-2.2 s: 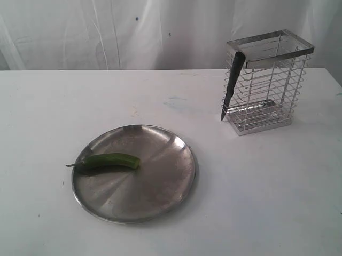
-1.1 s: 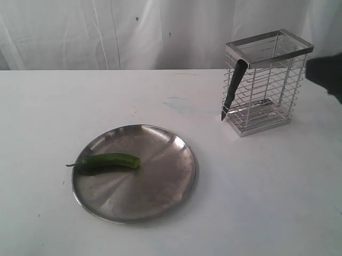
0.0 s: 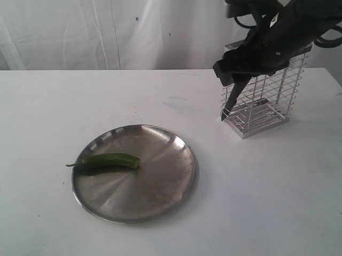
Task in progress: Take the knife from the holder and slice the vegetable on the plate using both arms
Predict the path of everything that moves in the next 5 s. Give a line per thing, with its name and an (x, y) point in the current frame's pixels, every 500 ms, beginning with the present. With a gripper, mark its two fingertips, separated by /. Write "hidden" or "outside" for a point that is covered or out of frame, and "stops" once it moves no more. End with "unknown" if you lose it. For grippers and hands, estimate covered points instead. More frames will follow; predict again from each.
black knife: (236, 93) (242, 102) (249, 110) (250, 112) (250, 112) (250, 112) (250, 112) (251, 110) (253, 106) (251, 100) (250, 94)
wire knife holder: (263, 84) (262, 84) (261, 84) (261, 84) (261, 84) (261, 84) (261, 84) (264, 85) (270, 87) (273, 89) (273, 89)
robot's right gripper: (221, 85)/(248, 77) (229, 94)/(247, 88) (249, 96)/(267, 84) (261, 138)/(272, 112) (266, 134)/(273, 108) (265, 125)/(272, 104) (259, 126)/(265, 108) (256, 119)/(263, 109) (257, 111)/(267, 103) (250, 99)/(262, 94) (251, 77)/(262, 72)

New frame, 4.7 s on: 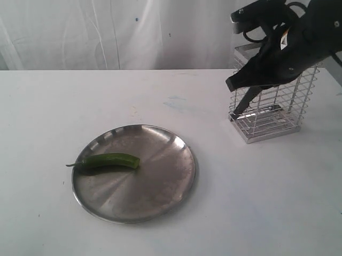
black knife: (249, 97) (251, 91) (251, 86) (252, 79) (245, 78) (231, 77) (190, 84) (166, 105) (156, 125) (166, 152) (173, 173)
robot's right gripper: (250, 86)/(261, 81) (252, 73)/(263, 69) (253, 63)/(265, 59) (254, 51)/(266, 47) (253, 43)/(265, 38) (234, 44)/(246, 39) (184, 44)/(196, 40) (154, 73)/(164, 69) (161, 112)/(170, 107) (178, 167)/(187, 162) (185, 197)/(194, 192)

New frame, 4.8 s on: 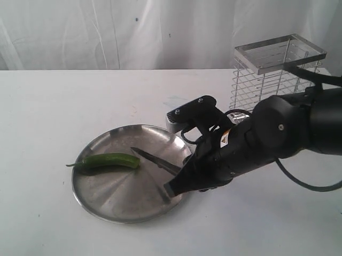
black knife: (172, 169) (174, 180) (176, 192) (178, 197) (182, 200) (184, 200) (192, 195) (201, 188) stops
robot's right gripper: (182, 182)/(191, 177) (187, 208)/(195, 202) (193, 219)/(202, 212) (199, 228)/(207, 221) (208, 231)/(215, 224) (212, 236)/(220, 228) (209, 234)/(219, 224) (206, 215)/(218, 202) (206, 216)/(217, 195) (212, 224)/(222, 202) (216, 212)/(225, 190)

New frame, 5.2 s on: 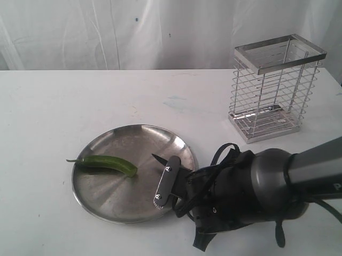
black knife: (200, 189) (199, 192) (197, 195) (188, 199) (182, 207) (170, 164) (157, 164) (148, 166) (155, 180) (162, 193) (170, 204)
robot's right gripper: (215, 211)/(223, 189) (217, 206)/(223, 192) (217, 206)/(222, 195) (201, 218)/(208, 207) (185, 229)/(193, 218) (169, 185)/(177, 181) (151, 180)/(159, 179) (135, 179)/(143, 180) (136, 172)/(143, 174) (150, 198)/(158, 199) (166, 225)/(174, 224)

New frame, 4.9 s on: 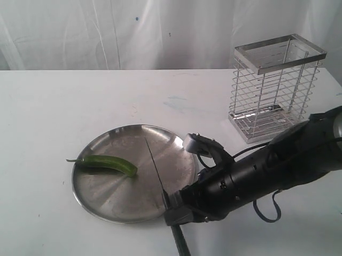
black knife: (168, 204) (177, 207) (185, 211) (178, 209) (172, 207) (142, 181) (125, 177) (119, 172) (113, 170) (110, 167) (111, 145)
robot's left gripper: outside outside outside outside outside outside (39, 173)/(51, 171) (80, 137)/(97, 130) (71, 137)/(90, 128) (84, 134)/(91, 129) (85, 119)/(100, 108)
robot's right gripper: (162, 221)/(170, 221) (185, 226)/(194, 222) (186, 229)/(194, 225) (175, 228)/(183, 225) (173, 226)/(180, 223) (138, 198)/(145, 197) (124, 197)/(129, 195) (127, 198)/(133, 190) (124, 192)/(131, 181) (122, 192)/(129, 181) (127, 172)/(135, 162)

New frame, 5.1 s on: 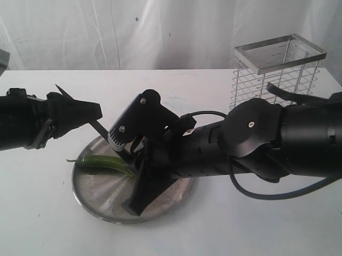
black knife: (111, 140) (113, 139) (115, 149) (118, 159) (119, 145) (119, 126) (120, 106) (121, 105) (121, 104) (127, 107) (133, 110)
robot's left gripper: (85, 119)/(102, 107) (93, 122)/(108, 112) (105, 144)/(117, 139) (112, 145)/(114, 144) (119, 97)/(121, 96) (117, 95)/(119, 93) (110, 94)/(111, 92) (111, 94)/(112, 92) (112, 95)/(114, 92) (117, 95)/(118, 93) (116, 98)/(119, 94)
robot's right gripper: (127, 171)/(135, 161) (126, 172)/(135, 163) (133, 188)/(141, 179) (137, 188)/(139, 186) (136, 198)/(152, 178) (151, 170)/(163, 149) (156, 146)/(167, 123) (149, 144)/(159, 122) (155, 141)/(164, 122) (157, 132)/(164, 121) (161, 144)/(168, 134)

